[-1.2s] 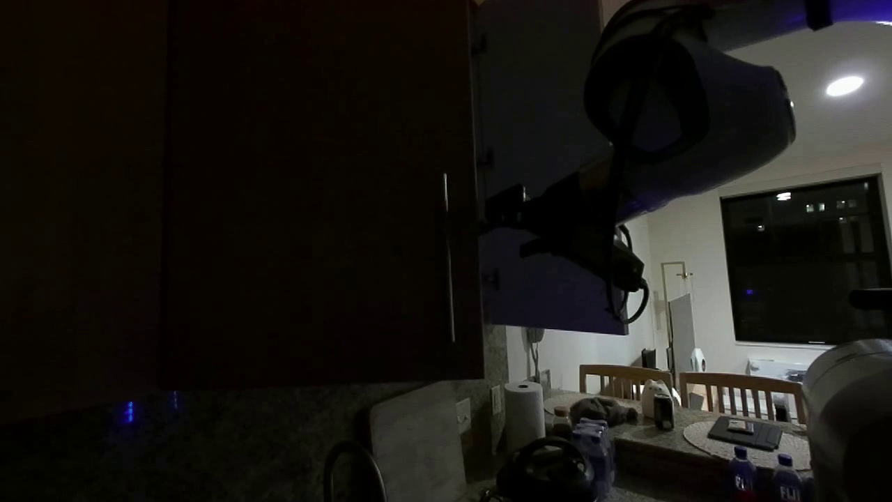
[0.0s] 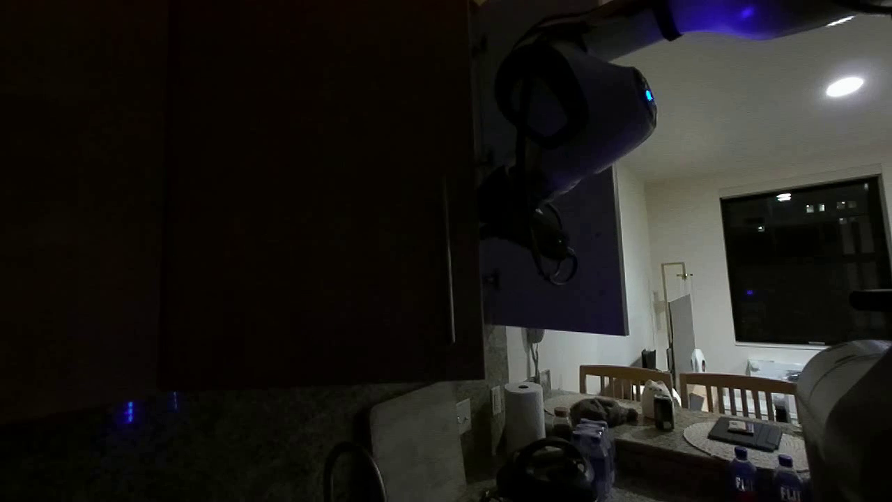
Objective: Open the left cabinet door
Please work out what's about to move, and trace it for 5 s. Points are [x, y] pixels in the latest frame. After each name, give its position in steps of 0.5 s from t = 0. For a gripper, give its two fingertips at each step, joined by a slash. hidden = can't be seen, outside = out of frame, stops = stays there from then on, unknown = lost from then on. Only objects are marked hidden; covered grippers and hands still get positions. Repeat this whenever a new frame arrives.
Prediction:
dark wooden cabinet door: [322, 191] [322, 191] [321, 193] [317, 199] [299, 210] [281, 222] [258, 234] [230, 245] stops
black robot gripper: [421, 247]/[432, 248] [425, 236]/[436, 238] [421, 222]/[432, 223] [405, 219]/[416, 220] [375, 217]/[385, 220] [344, 215]/[354, 219] [307, 210]/[317, 216] [265, 203]/[275, 210] [307, 232]/[329, 237] [349, 261]/[382, 265] [386, 286]/[428, 289]

